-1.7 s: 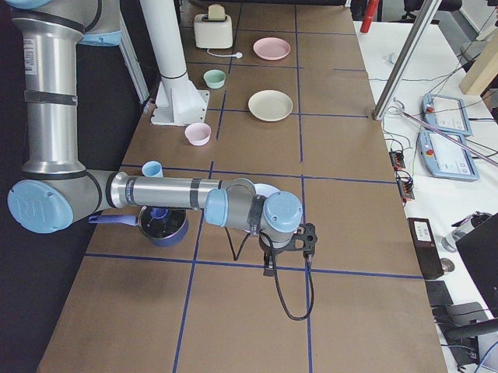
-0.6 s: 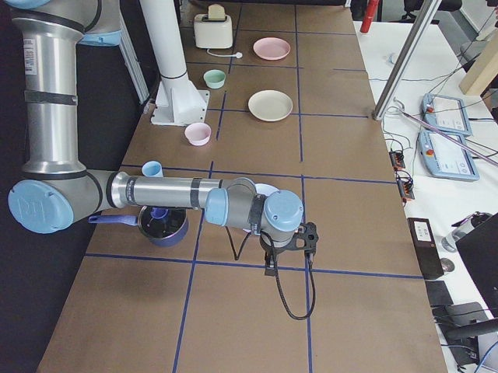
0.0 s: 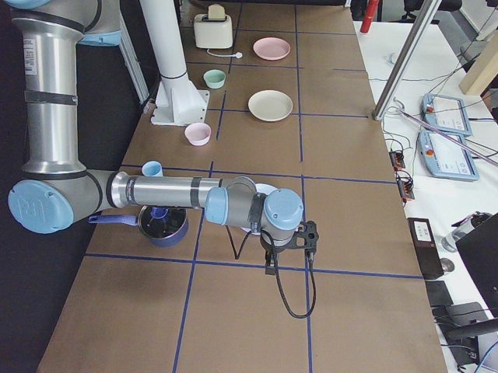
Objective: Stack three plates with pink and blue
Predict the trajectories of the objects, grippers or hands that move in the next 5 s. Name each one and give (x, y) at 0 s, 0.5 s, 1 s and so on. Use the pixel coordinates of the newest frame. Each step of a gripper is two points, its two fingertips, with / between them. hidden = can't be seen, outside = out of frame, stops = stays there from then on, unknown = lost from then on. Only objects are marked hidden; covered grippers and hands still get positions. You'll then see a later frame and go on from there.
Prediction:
pink plate: (272, 48) (272, 48) (272, 48) (272, 48) (272, 48) (271, 48) (271, 49) (272, 47) (278, 42) (291, 49) (286, 75)
robot's left gripper: outside outside (273, 11)/(274, 16) (270, 24)/(271, 30) (269, 32)/(271, 38) (268, 36)/(269, 41) (268, 39)/(269, 41) (267, 39)/(267, 39) (272, 31)/(272, 31) (284, 38)/(285, 38) (280, 64)/(281, 64)
robot's right gripper: (271, 238)/(269, 266) (271, 236)/(269, 265) (271, 236)/(269, 265) (271, 236)/(269, 265) (271, 236)/(270, 265) (272, 236)/(270, 265) (272, 236)/(270, 264) (272, 235)/(270, 263) (274, 232)/(273, 261) (275, 229)/(275, 257) (278, 226)/(278, 255)

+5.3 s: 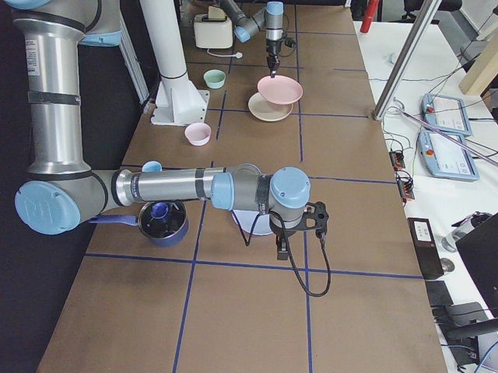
pink plate: (280, 89) (270, 98) (269, 101) stops
blue plate: (261, 209) (261, 209) (261, 209) (261, 209) (261, 209) (261, 209) (261, 209) (262, 208) (267, 198) (276, 177) (285, 157)
robot's left gripper: (271, 77)/(271, 77) (262, 86)/(262, 86) (259, 85)/(262, 87) (261, 73)/(266, 78) (260, 61)/(265, 66) (262, 47)/(265, 53) (264, 35)/(266, 41) (268, 23)/(268, 31) (271, 12)/(271, 20) outside/(275, 7) outside/(277, 7)
robot's right gripper: (281, 224)/(281, 253) (281, 224)/(281, 252) (281, 224)/(281, 252) (280, 219)/(279, 246) (275, 220)/(273, 245) (269, 219)/(267, 241) (262, 223)/(259, 244) (261, 226)/(260, 239) (261, 231)/(261, 232) (263, 220)/(263, 221) (280, 187)/(279, 188)

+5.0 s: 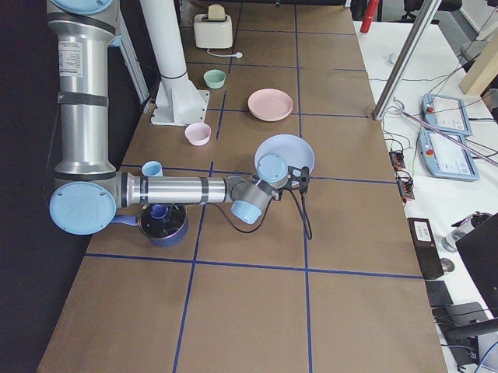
blue plate: (285, 157) (292, 114) (284, 101) (275, 93) (273, 94) (272, 95) (271, 98) (270, 102) stops
robot's right gripper: (280, 187)/(280, 188) (287, 139)/(287, 140) (277, 115)/(277, 116) (268, 110)/(267, 111) (264, 109)/(264, 110) (265, 109)/(265, 110) (266, 105)/(264, 111) (267, 99)/(264, 114) (279, 108)/(277, 124) (286, 136)/(288, 153) (288, 170)/(292, 191)

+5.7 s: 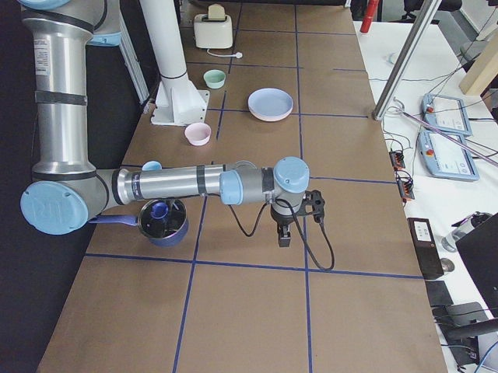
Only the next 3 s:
robot's right gripper: (279, 215)/(282, 241) (269, 238)/(271, 266) (266, 244)/(267, 273) (262, 249)/(262, 278) stops

